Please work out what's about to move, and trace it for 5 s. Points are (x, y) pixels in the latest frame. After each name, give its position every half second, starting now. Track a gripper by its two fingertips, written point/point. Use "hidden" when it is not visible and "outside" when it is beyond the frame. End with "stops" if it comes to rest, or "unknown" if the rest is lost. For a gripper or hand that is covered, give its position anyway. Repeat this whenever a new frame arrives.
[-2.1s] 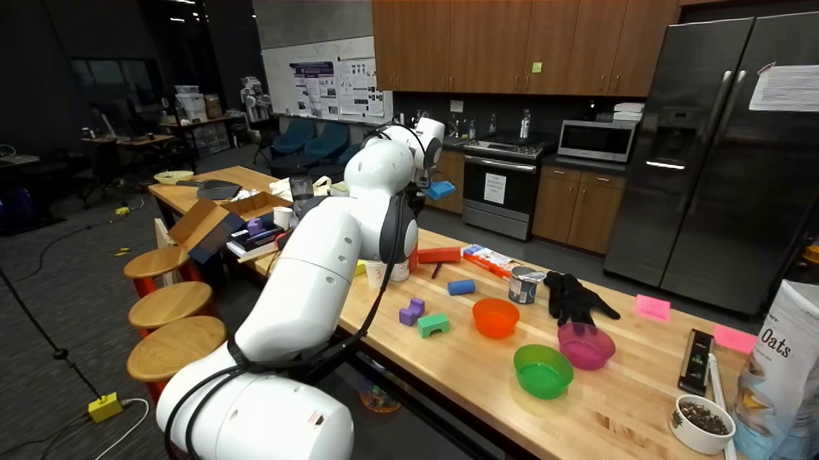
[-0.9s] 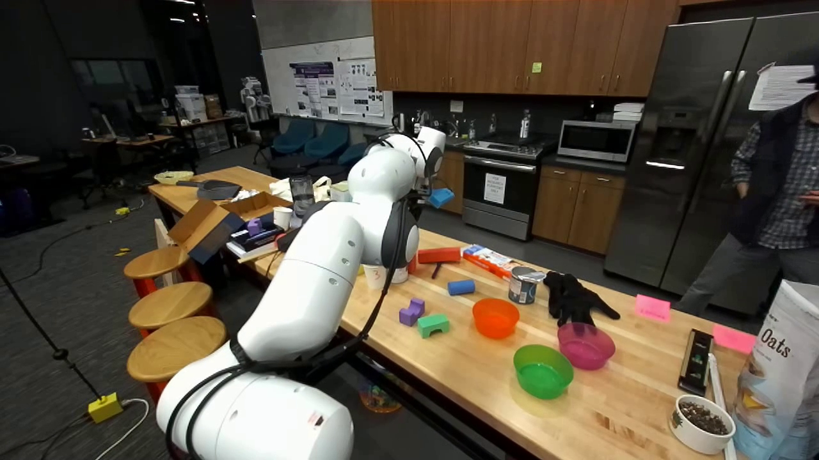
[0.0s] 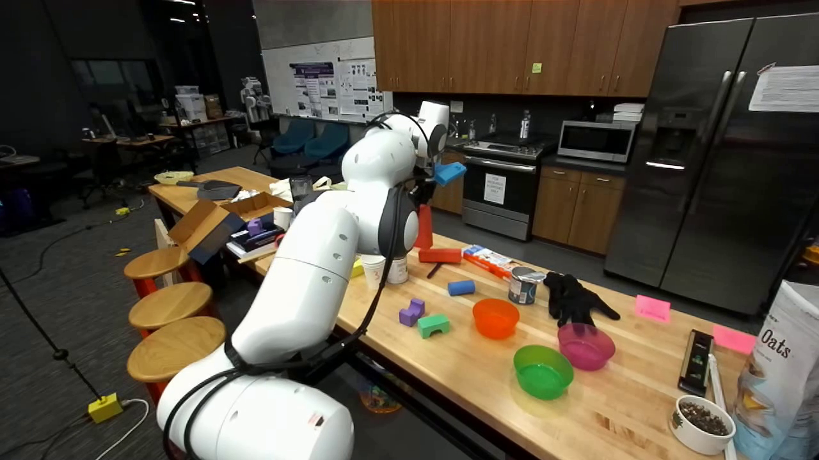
red foam arch block: (422, 227) (423, 214) (415, 227) (404, 242) (394, 257) (387, 272) (394, 275) (407, 272) (424, 249) (414, 265) (403, 298)
white paper cup: (375, 270) (375, 270) (375, 270) (364, 272) (353, 273) (344, 274) stops
white labelled can: (397, 266) (397, 266) (397, 266) (387, 268) (377, 271) (369, 277) stops
gripper: (421, 211)/(415, 215) (424, 198)/(416, 202) (416, 213)/(406, 217) (402, 239)/(392, 243) (395, 246)/(385, 250) (396, 277)/(383, 281) (398, 289)/(384, 293) (416, 278)/(402, 283) (434, 246)/(419, 254) (425, 263)/(407, 271) (410, 300)/(393, 305)

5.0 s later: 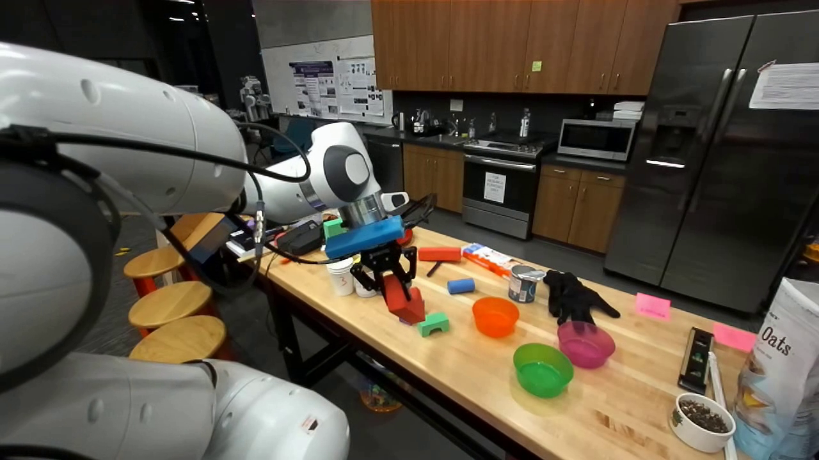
red foam arch block: (403, 298) (410, 291) (411, 270) (400, 269) (389, 269) (384, 268) (383, 270) (384, 277) stops
gripper: (410, 300)/(393, 305) (417, 295)/(401, 300) (422, 274)/(408, 280) (413, 272)/(400, 277) (398, 274)/(386, 278) (393, 271)/(381, 274) (392, 273)/(381, 276) (397, 270)/(376, 275) (406, 269)/(380, 277) (413, 264)/(383, 275) (398, 265)/(365, 276)

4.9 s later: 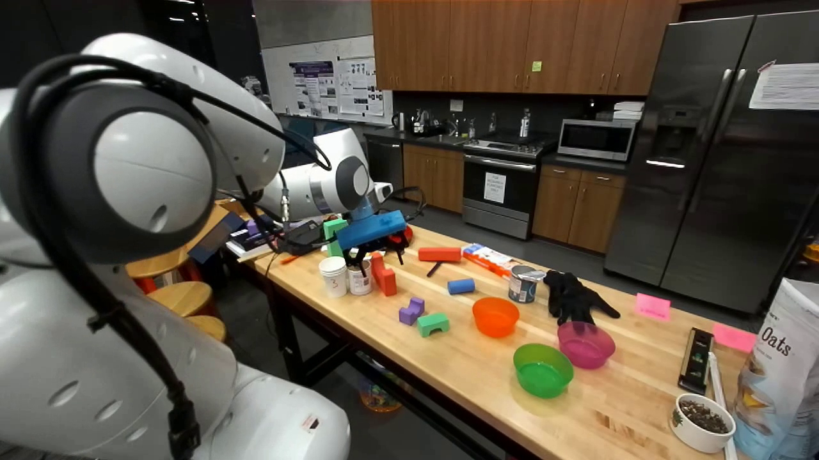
gripper: (402, 264)/(369, 275) (372, 263)/(337, 277) (353, 259)/(319, 276) (332, 258)/(303, 280) (326, 254)/(299, 275) (322, 259)/(297, 279) (322, 266)/(296, 284) (354, 261)/(332, 280) (375, 252)/(357, 273) (377, 254)/(365, 276) (378, 261)/(368, 282)

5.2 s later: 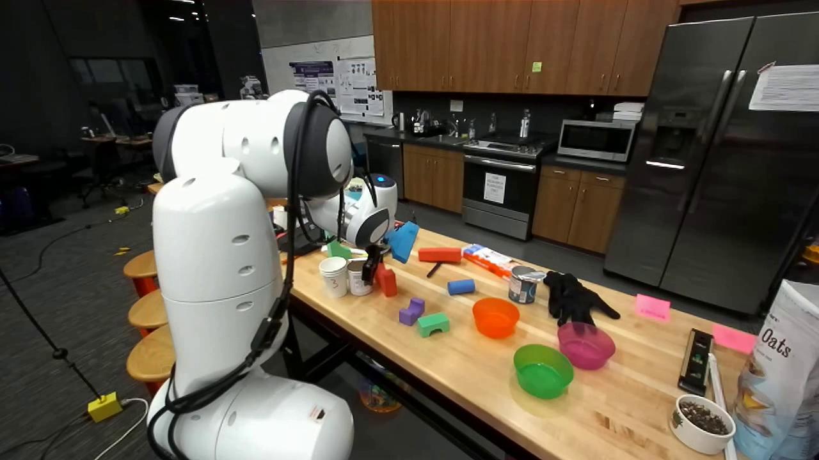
red foam arch block: (384, 277) (384, 277) (384, 277) (384, 278) (382, 279) (380, 280) (384, 280) (403, 281) (407, 285) (389, 299) (379, 298)
gripper: (380, 263)/(370, 284) (383, 266)/(372, 285) (387, 266)/(371, 283) (388, 273)/(370, 287) (386, 275)/(373, 283) (384, 277)/(376, 281) (388, 277)/(378, 280) (409, 279)/(398, 282) (416, 281)/(404, 284) (399, 297)/(386, 299) (388, 295)/(375, 297)

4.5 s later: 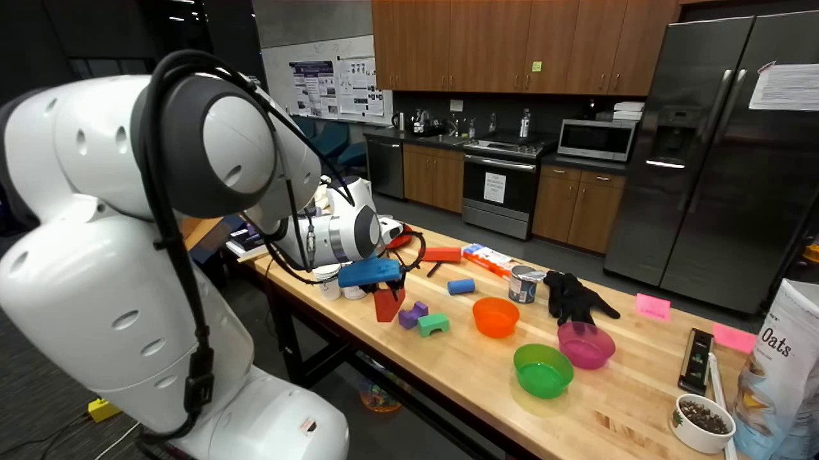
red foam arch block: (388, 300) (378, 298) (371, 295) (370, 293) (373, 295) (377, 301) (380, 302) (383, 298) (386, 293) (385, 291) (379, 294)
gripper: (398, 298)/(385, 300) (388, 294)/(375, 297) (381, 292)/(368, 294) (379, 291)/(366, 292) (378, 292)/(366, 292) (388, 300)/(376, 299) (383, 307)/(371, 305) (385, 301)/(372, 298) (393, 296)/(380, 293) (397, 293)/(384, 290) (386, 296)/(375, 293)

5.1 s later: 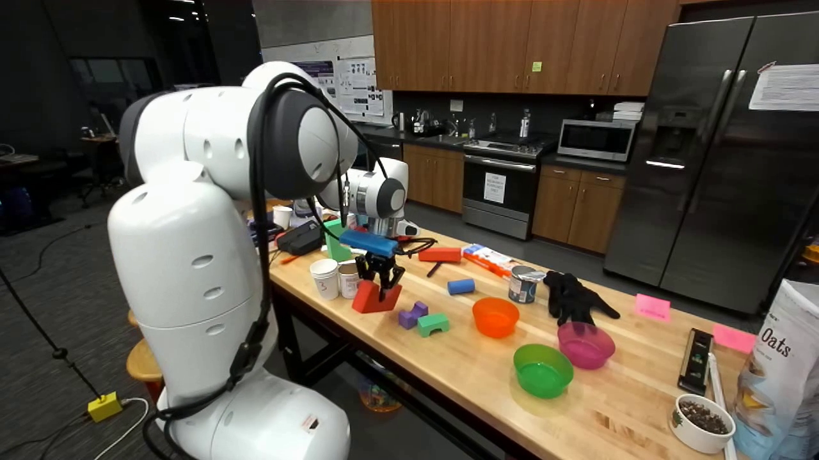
gripper: (382, 301)/(371, 297) (371, 313)/(360, 308) (378, 304)/(366, 300) (383, 292)/(371, 290) (379, 292)/(367, 291) (378, 297)/(368, 295) (385, 300)/(367, 296) (398, 301)/(369, 293) (398, 297)/(367, 288) (371, 314)/(342, 296) (360, 314)/(333, 295)

